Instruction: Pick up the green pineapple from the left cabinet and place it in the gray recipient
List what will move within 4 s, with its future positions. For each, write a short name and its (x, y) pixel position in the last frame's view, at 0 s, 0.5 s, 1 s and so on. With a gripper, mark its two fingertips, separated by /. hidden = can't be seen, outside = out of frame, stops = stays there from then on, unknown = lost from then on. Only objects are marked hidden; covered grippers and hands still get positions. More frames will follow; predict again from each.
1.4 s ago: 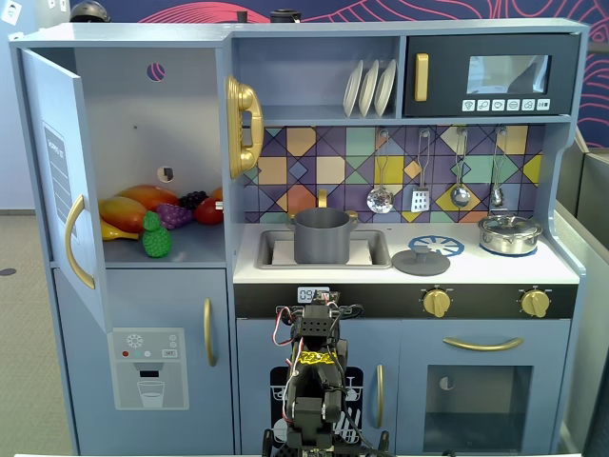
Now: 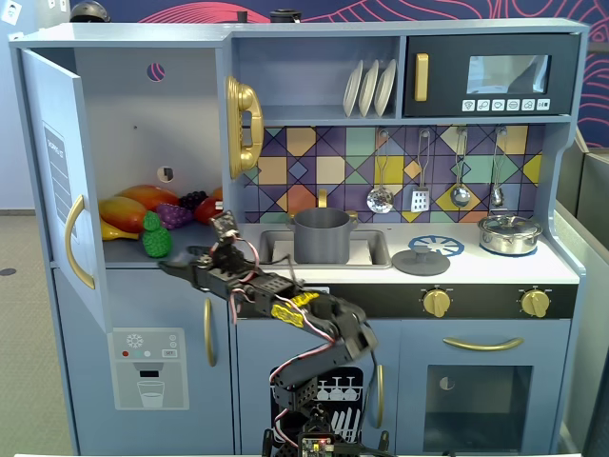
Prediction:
green toy pineapple: (156, 236) (153, 232) (149, 227) (142, 218) (264, 172) hidden hidden hidden hidden
black robot gripper: (158, 265)/(188, 249) (147, 254)/(177, 241) (135, 243)/(166, 232) (124, 229)/(157, 220) (245, 173)/(279, 167) (292, 188)/(322, 187) (295, 194)/(334, 194) (309, 258)/(327, 258) (313, 297)/(321, 297)

